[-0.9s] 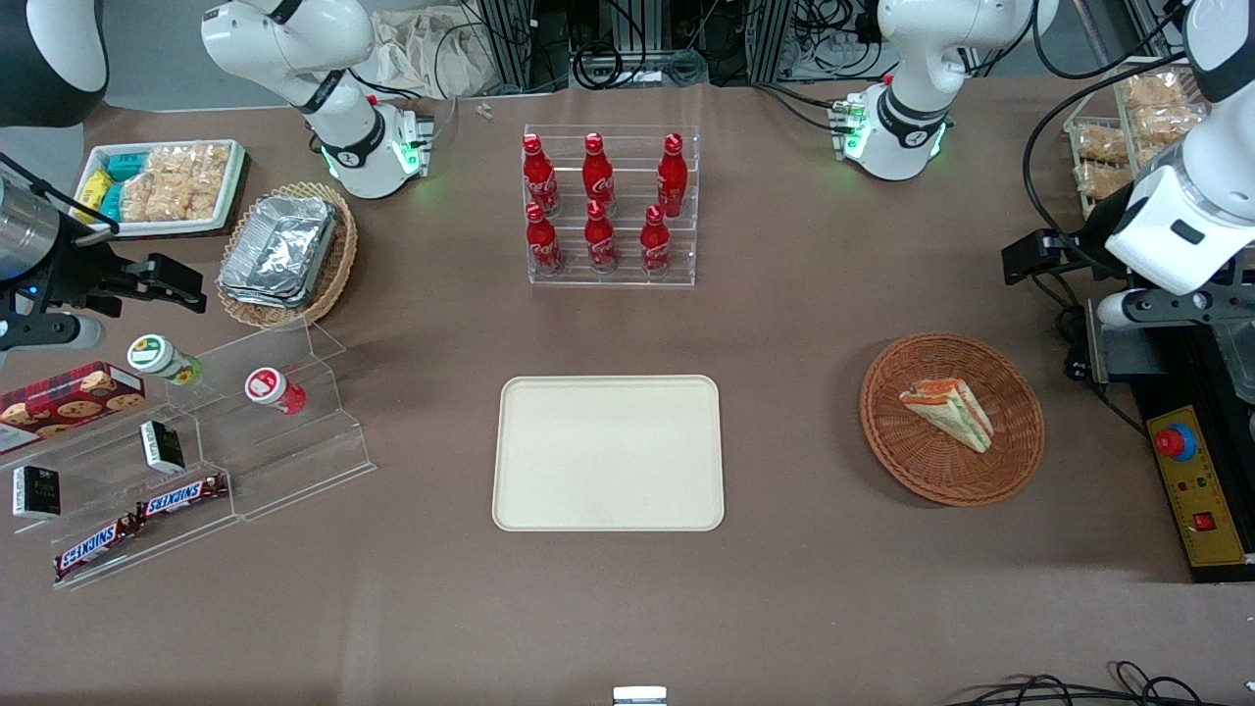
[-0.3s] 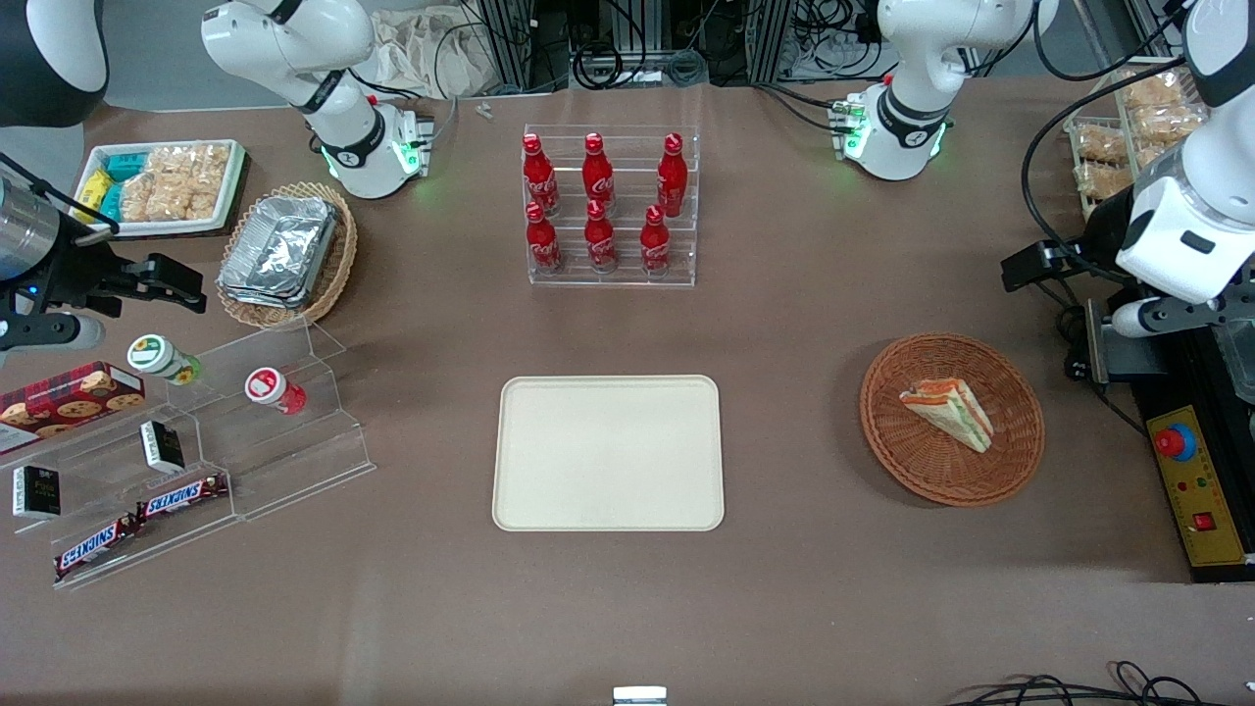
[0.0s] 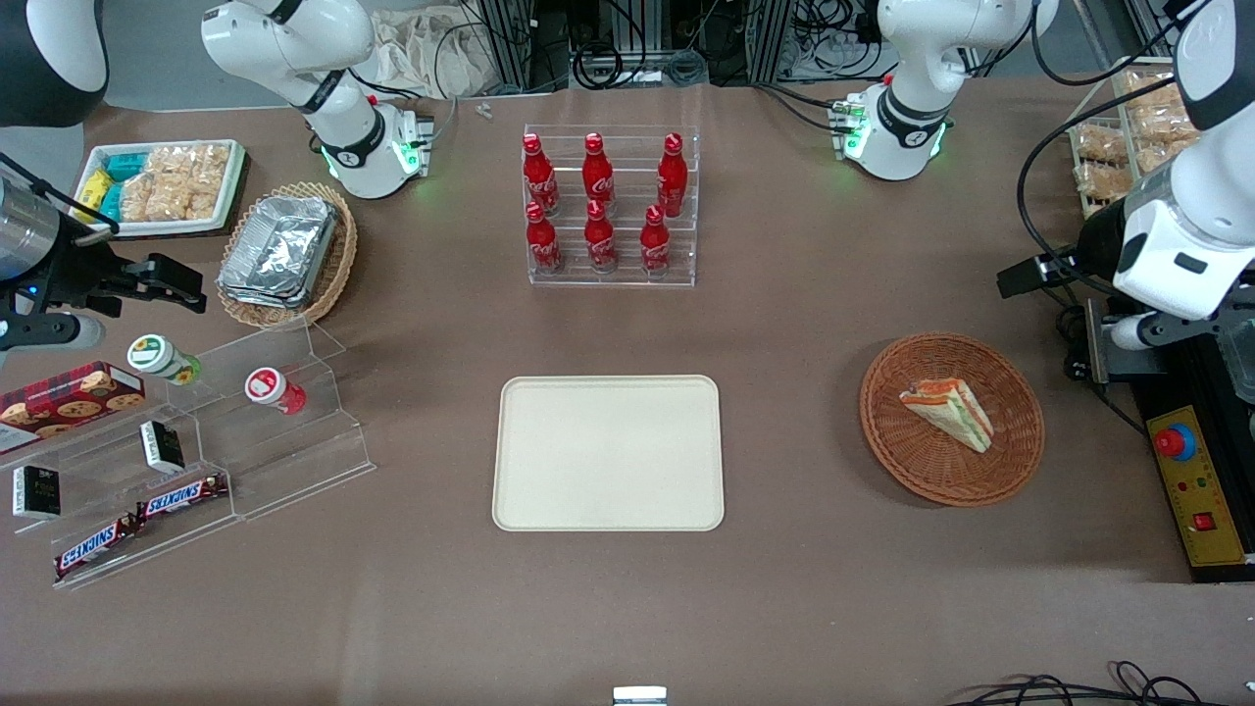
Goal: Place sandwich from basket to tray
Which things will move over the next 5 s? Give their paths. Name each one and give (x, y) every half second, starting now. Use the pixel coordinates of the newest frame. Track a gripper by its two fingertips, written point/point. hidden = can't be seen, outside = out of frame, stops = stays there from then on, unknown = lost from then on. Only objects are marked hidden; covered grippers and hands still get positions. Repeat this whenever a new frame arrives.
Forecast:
triangular sandwich: (951, 412) (951, 412) (951, 412) (951, 412) (951, 412) (960, 414) (896, 399) (762, 417) (692, 440) stops
gripper: (1008, 304)/(1078, 282) (991, 353)/(1041, 315) (962, 390)/(995, 346) (945, 427)/(969, 382) (944, 430)/(960, 396) (969, 423)/(977, 406) (889, 397)/(899, 389) (750, 400)/(762, 399) (686, 426)/(697, 426) (676, 438)/(712, 438) (748, 447)/(807, 436)

